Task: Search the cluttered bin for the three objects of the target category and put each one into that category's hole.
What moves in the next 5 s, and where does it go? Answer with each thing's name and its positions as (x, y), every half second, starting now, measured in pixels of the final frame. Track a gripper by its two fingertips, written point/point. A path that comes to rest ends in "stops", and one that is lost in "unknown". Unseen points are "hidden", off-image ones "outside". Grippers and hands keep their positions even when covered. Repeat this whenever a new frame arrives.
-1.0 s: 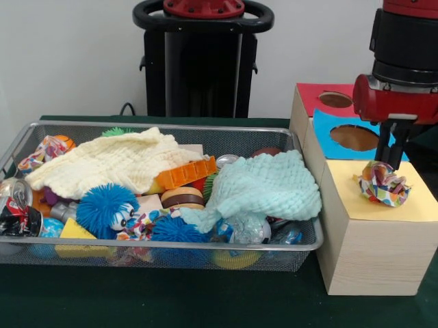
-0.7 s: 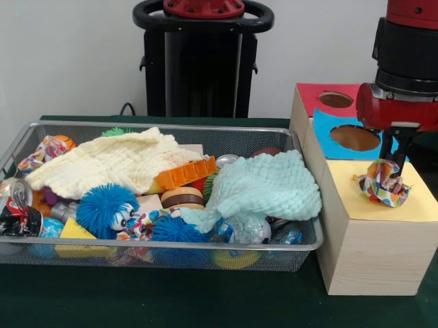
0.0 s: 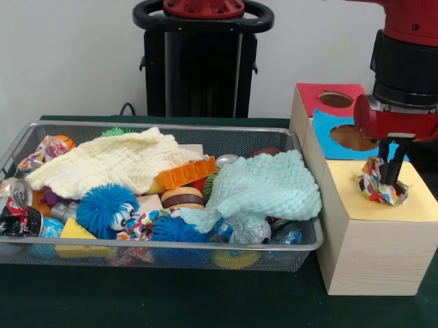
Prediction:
crumpled colorful paper: (383, 184) (382, 186) (381, 188) (379, 188) (378, 188) (374, 187) (371, 188) (373, 189) (379, 187) (383, 184) hidden
gripper: (379, 183)/(379, 183) (378, 189)/(378, 189) (378, 194)/(378, 194) (377, 194)/(377, 194) (377, 195)/(377, 195) (362, 195)/(362, 195) (356, 208)/(356, 208) (356, 211)/(356, 211) (371, 198)/(371, 198) (386, 160)/(386, 160) (373, 130)/(373, 130)

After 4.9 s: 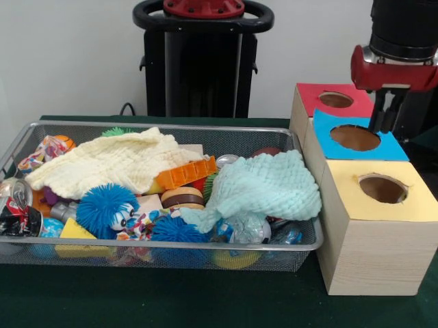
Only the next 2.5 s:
gripper: (377, 133)/(377, 133) (364, 130)/(364, 130) (348, 142)/(348, 142) (276, 154)/(276, 154) (220, 163)/(220, 163) (215, 171)/(215, 171)

